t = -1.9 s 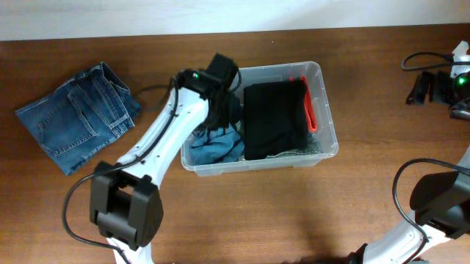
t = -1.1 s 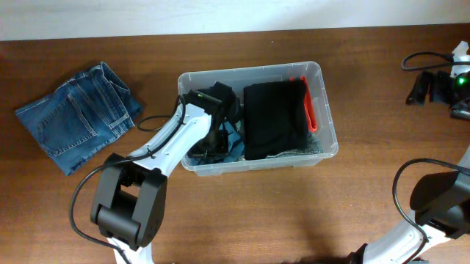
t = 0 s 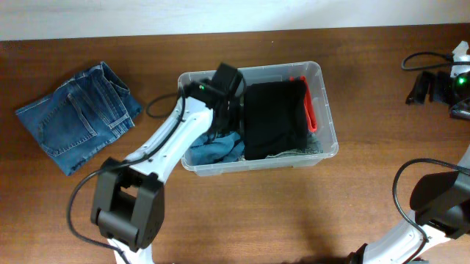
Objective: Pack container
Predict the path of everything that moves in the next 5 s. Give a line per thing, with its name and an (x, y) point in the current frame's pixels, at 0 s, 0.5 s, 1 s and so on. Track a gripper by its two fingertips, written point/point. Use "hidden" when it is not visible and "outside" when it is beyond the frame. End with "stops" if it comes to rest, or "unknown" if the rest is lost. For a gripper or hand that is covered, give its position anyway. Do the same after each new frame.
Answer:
folded blue jeans: (79, 117) (79, 117) (79, 117) (79, 117) (79, 117) (79, 117) (79, 117) (80, 117) (81, 116) (84, 126) (95, 130)
robot's left gripper: (222, 123)/(222, 123) (123, 93)/(152, 82) (52, 132)/(74, 99) (54, 170)/(59, 142) (65, 193)/(68, 163) (65, 192)/(68, 164) (66, 176)/(72, 150) (70, 164)/(73, 150) (78, 158)/(78, 157) (63, 167)/(64, 165) (89, 167)/(90, 165)

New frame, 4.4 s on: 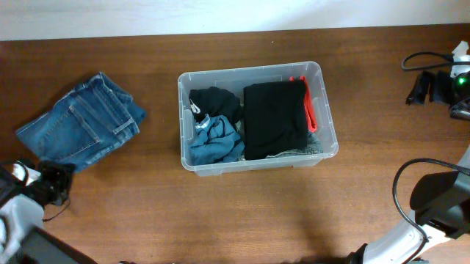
folded blue jeans: (82, 125) (93, 129) (94, 130) (90, 133) (90, 133) (90, 133) (90, 132) (90, 130) (86, 132) (79, 126) (84, 83)
robot's left gripper: (72, 167)/(72, 165) (86, 166)/(87, 164) (93, 168)/(94, 167) (100, 181)/(110, 161) (87, 195)/(94, 173) (86, 183)/(94, 159) (88, 177)/(91, 150) (97, 168)/(97, 158) (97, 168)/(98, 165) (60, 150)/(61, 146) (67, 95)/(70, 92)

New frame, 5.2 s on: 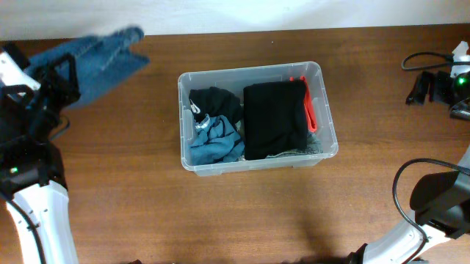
folded blue jeans: (87, 66) (164, 71) (241, 75) (303, 78) (303, 72) (304, 66) (305, 76) (298, 87) (292, 91) (290, 96) (267, 105)
robot's left gripper: (65, 59)/(69, 57) (131, 21)/(135, 22) (227, 26)/(230, 29) (294, 72)/(294, 76) (294, 67)/(294, 71) (301, 56)/(302, 61) (302, 68)/(303, 73) (281, 80)/(281, 83) (270, 81)/(270, 84) (263, 88)/(264, 89) (238, 101)/(241, 102)

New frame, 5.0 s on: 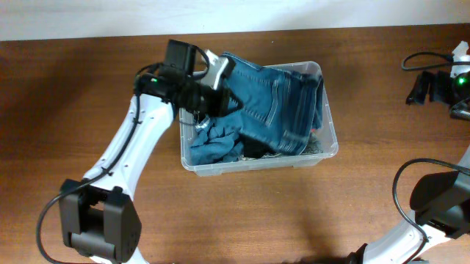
folded blue jeans: (267, 105) (260, 112) (254, 115) (253, 116) (249, 119) (246, 121) stops
robot's left gripper: (238, 101)/(241, 102) (220, 121)/(224, 122) (193, 116)/(223, 123) (212, 94)/(213, 94) (213, 114)/(213, 114) (212, 117)/(212, 117) (262, 120)/(262, 120) (269, 144)/(269, 144) (282, 88)/(282, 88) (273, 102)/(273, 102) (144, 64)/(176, 60)

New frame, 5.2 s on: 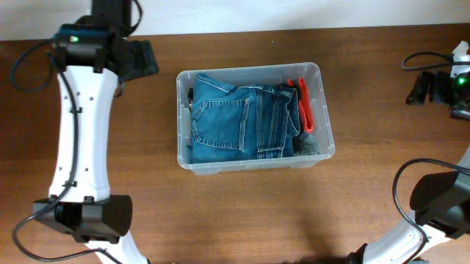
robot's left gripper: (101, 76)/(144, 65) (88, 78)/(131, 65) stops
robot's right gripper: (407, 102)/(446, 114) (407, 102)/(446, 114) (405, 101)/(443, 113) (384, 94)/(428, 97) (386, 155)/(447, 140) outside outside outside (370, 233)/(427, 203) (335, 178)/(389, 154) (325, 170)/(375, 151)

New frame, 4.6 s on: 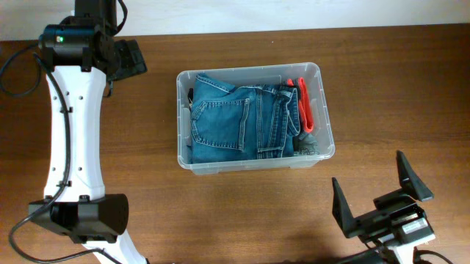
robot's left gripper: (88, 79)/(131, 65) (88, 79)/(131, 65) (88, 79)/(131, 65) (88, 79)/(131, 65) (88, 79)/(131, 65) (39, 92)/(95, 68) outside (61, 203)/(109, 189) (96, 167)/(134, 159) (106, 170)/(144, 161) (118, 168)/(160, 168)
robot's right gripper: (336, 178)/(391, 155) (321, 166)/(368, 148) (313, 164)/(352, 149) (310, 169)/(347, 155) stops

